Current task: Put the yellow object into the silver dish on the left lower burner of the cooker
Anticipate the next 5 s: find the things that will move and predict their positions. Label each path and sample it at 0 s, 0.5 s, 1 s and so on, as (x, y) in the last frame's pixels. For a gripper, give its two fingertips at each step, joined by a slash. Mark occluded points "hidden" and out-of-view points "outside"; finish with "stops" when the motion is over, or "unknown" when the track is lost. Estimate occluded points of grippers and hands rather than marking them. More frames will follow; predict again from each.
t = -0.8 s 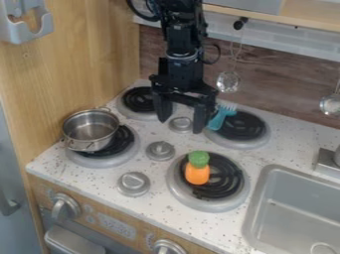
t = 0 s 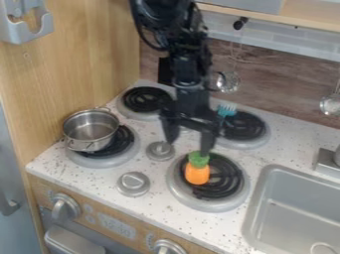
orange toy pineapple with green top: (198, 169) (205, 167) (211, 164) (211, 163) (211, 163) (211, 163) (211, 163) (211, 163) (185, 143) (135, 120) (96, 115)
black robot gripper: (171, 143)/(204, 156) (182, 159)/(210, 169) (194, 174)/(216, 182) (202, 165)/(211, 170) (206, 140)/(229, 151) (205, 138)/(234, 152) (202, 154)/(230, 168) (201, 158)/(226, 171) (177, 136)/(197, 146) (127, 115)/(147, 122) (83, 112)/(106, 117)

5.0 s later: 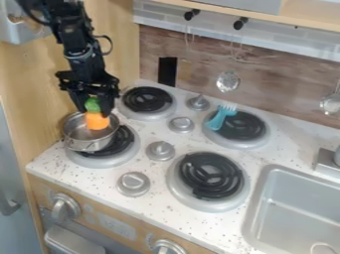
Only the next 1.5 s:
orange toy pineapple with green top: (96, 115) (97, 121) (95, 132) (95, 132)
black robot gripper: (83, 112)/(106, 117) (84, 118)/(108, 122) (80, 128)/(110, 133) (100, 107)/(127, 116)

